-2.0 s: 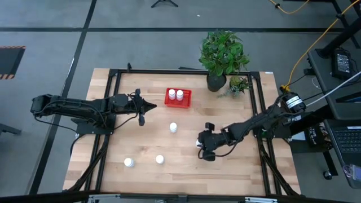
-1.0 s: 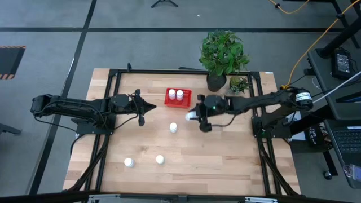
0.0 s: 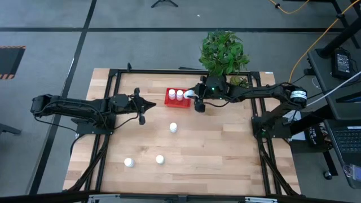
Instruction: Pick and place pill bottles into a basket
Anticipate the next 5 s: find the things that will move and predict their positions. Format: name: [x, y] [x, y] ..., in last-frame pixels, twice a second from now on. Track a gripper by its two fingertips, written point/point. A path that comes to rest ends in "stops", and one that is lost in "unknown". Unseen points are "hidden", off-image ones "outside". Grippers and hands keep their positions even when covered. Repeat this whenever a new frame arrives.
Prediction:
robot's right gripper: [188, 96]/[189, 91] [185, 95]/[186, 90] [184, 97]/[185, 92] [185, 96]/[186, 92] [185, 95]/[187, 88] [184, 93]/[186, 88] [184, 93]/[186, 88] [184, 92]/[186, 87] [183, 92]/[186, 84] [179, 92]/[181, 85] [180, 103]/[180, 103]

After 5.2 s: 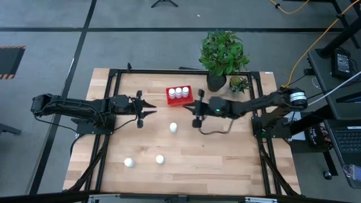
robot's left gripper: [157, 108]/[157, 111] [156, 121]/[154, 129] [150, 132]/[148, 141] [138, 151]/[137, 160] [127, 162]/[127, 172] [128, 158]/[129, 167] [127, 158]/[128, 166] [129, 157]/[131, 165] [128, 158]/[130, 166] stops
robot's right gripper: [183, 106]/[183, 105] [190, 107]/[190, 106] [190, 109]/[190, 108] [190, 117]/[190, 115] [191, 123]/[191, 122] [192, 129]/[192, 128] [192, 133]/[192, 131] stops

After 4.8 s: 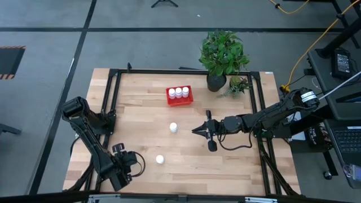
white pill bottle: hidden hidden hidden hidden [164, 111] [168, 104] [172, 98] stops
robot's left gripper: [128, 159]/[130, 165] [129, 163]/[130, 169] [136, 156]/[136, 162] [150, 132]/[150, 138] [162, 115]/[162, 121] [166, 97]/[166, 103] [171, 93]/[171, 98] [172, 92]/[172, 97] [172, 94]/[172, 99] stops
robot's right gripper: [192, 133]/[192, 132] [192, 133]/[192, 132] [193, 133]/[193, 132] [193, 133]/[193, 132] [192, 127]/[192, 126] [195, 114]/[195, 113] [197, 106]/[197, 105] stops

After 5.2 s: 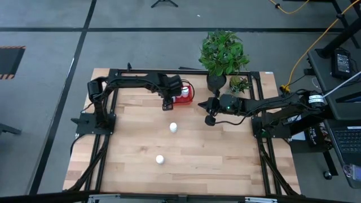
robot's left gripper: [171, 95]/[171, 100] [171, 96]/[171, 101] [171, 95]/[171, 101] [171, 96]/[171, 102] [170, 95]/[171, 101] [171, 96]/[171, 101] [171, 96]/[171, 101] [171, 95]/[171, 102] [165, 92]/[165, 99] [162, 96]/[162, 99] [159, 117]/[159, 117]

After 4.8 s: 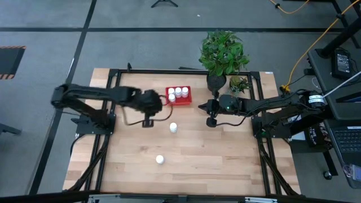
robot's left gripper: [158, 112]/[158, 112] [164, 122]/[164, 123] [166, 120]/[165, 127] [166, 117]/[165, 126] [168, 119]/[168, 128] [173, 122]/[172, 131] [174, 121]/[174, 130] [174, 122]/[174, 131] [175, 122]/[174, 131] [175, 124]/[174, 130] [171, 122]/[170, 127]

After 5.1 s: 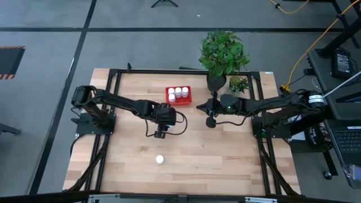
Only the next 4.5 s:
white pill bottle: [169, 124] [173, 113] [177, 104] [180, 98] stops
robot's left gripper: [171, 121]/[170, 127] [172, 111]/[171, 117] [180, 101]/[179, 106] [180, 93]/[180, 99] [179, 92]/[179, 97] [179, 93]/[178, 98] stops

